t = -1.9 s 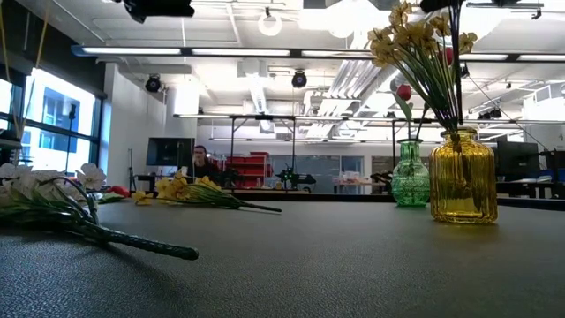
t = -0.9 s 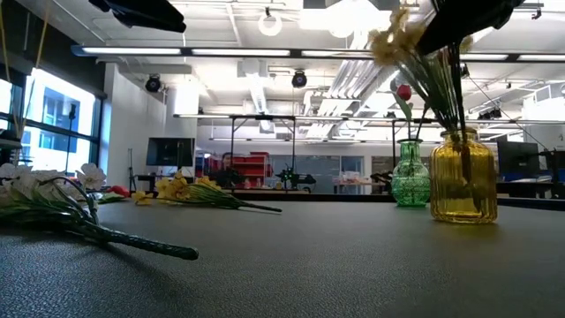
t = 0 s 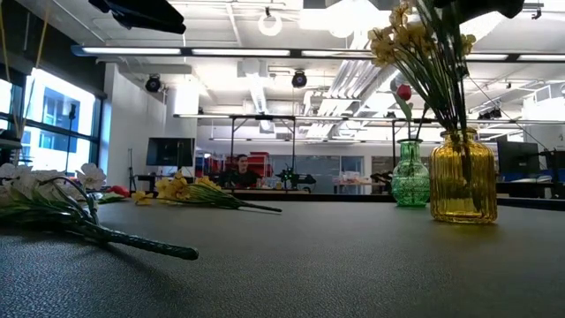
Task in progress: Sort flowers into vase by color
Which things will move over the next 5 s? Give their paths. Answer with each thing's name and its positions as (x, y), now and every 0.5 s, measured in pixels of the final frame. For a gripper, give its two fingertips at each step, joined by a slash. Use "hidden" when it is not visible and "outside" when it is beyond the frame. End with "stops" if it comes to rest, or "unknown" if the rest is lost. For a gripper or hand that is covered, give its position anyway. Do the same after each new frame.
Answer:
white flower bunch: (440, 72) (424, 81) (419, 83) (414, 84) (411, 85) stops
red tulip: (92, 196) (92, 196) (92, 196) (92, 196) (92, 196) (92, 196) (92, 196) (92, 196) (92, 196) (102, 198) (128, 111)
left gripper: (185, 31)/(182, 21) (185, 31)/(182, 21) (153, 39)/(149, 27) (122, 48)/(117, 33) (101, 71)/(100, 59) (94, 115)/(107, 113) (93, 162)/(115, 163) (84, 188)/(115, 191) (78, 202)/(111, 203) (95, 202)/(101, 201) (152, 105)/(157, 100)
right gripper: (434, 4)/(444, 26) (426, 24)/(436, 45) outside outside outside outside outside outside outside outside outside

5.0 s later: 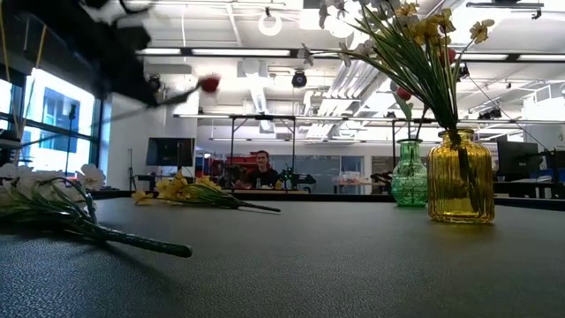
red tulip: (128, 111) (141, 43) (155, 2) (165, 4) (173, 1) (179, 0) hidden hidden (412, 37) (410, 51) (408, 69)
left gripper: (152, 105)/(157, 100) outside outside outside outside (187, 14)/(185, 4) (173, 37)/(174, 27) (171, 49)/(173, 39) (172, 58)/(175, 48) (174, 53)/(177, 42) (177, 46)/(178, 32)
right gripper: outside outside outside outside outside outside outside outside (410, 12)/(416, 14) (407, 25)/(414, 27) (403, 41)/(411, 42)

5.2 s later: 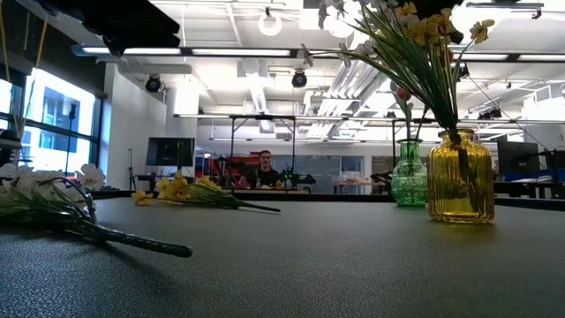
red tulip: (407, 76) (395, 108) (394, 112) stops
left gripper: (178, 43)/(178, 28) (178, 43)/(178, 28) (167, 11)/(152, 0) (130, 42)/(123, 30) (124, 83)/(121, 69) (133, 78)/(128, 62) (141, 67)/(130, 49) (141, 77)/(128, 59) (144, 81)/(131, 61) stops
right gripper: (402, 48)/(411, 49) (391, 44)/(428, 49) outside outside outside outside (187, 76)/(239, 113) (193, 174)/(243, 180) (215, 193)/(253, 194) (230, 206)/(264, 206) (221, 208)/(253, 208)

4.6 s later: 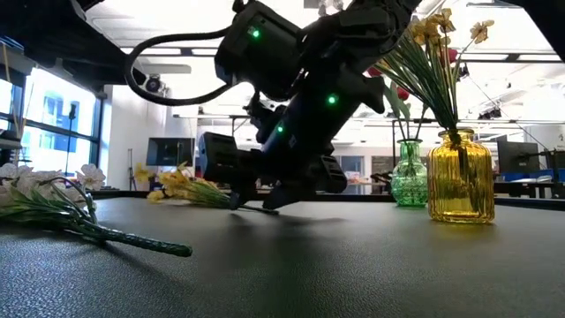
yellow flower bunch: (199, 192) (192, 193) (186, 193) (180, 194) (187, 201) (195, 207) (199, 209) (205, 205) (266, 146) (362, 53) hidden
left gripper: (144, 81)/(132, 61) (144, 81)/(132, 61) (144, 81)/(132, 61) (144, 80)/(132, 61) (144, 80)/(131, 61) (144, 80)/(131, 61) (144, 80)/(131, 61) (143, 79)/(130, 60) (140, 78)/(125, 58) (136, 76)/(119, 56) outside
right gripper: (232, 208)/(266, 208) (218, 208)/(250, 208) (204, 208)/(235, 207) (190, 208)/(219, 206) (246, 196)/(270, 195) (303, 185)/(320, 185) (230, 195)/(282, 196) (201, 220)/(234, 217) (299, 156)/(307, 159) (426, 37)/(431, 51) outside

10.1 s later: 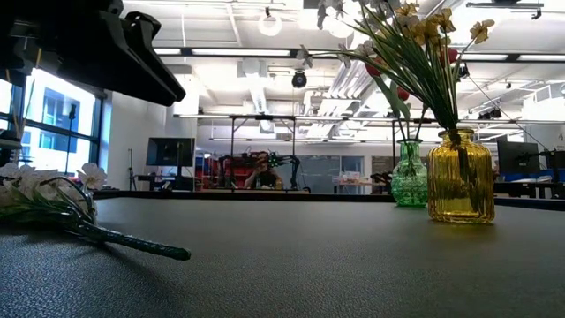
yellow flower bunch: hidden hidden (465, 0) (464, 13) (463, 43) (456, 69) (447, 82) stops
right gripper: outside outside (453, 2)/(460, 5) (449, 20)/(456, 24) (446, 52)/(454, 57) (445, 72)/(465, 91) (448, 72)/(478, 102) (481, 60)/(507, 79) (510, 53)/(533, 65) outside outside

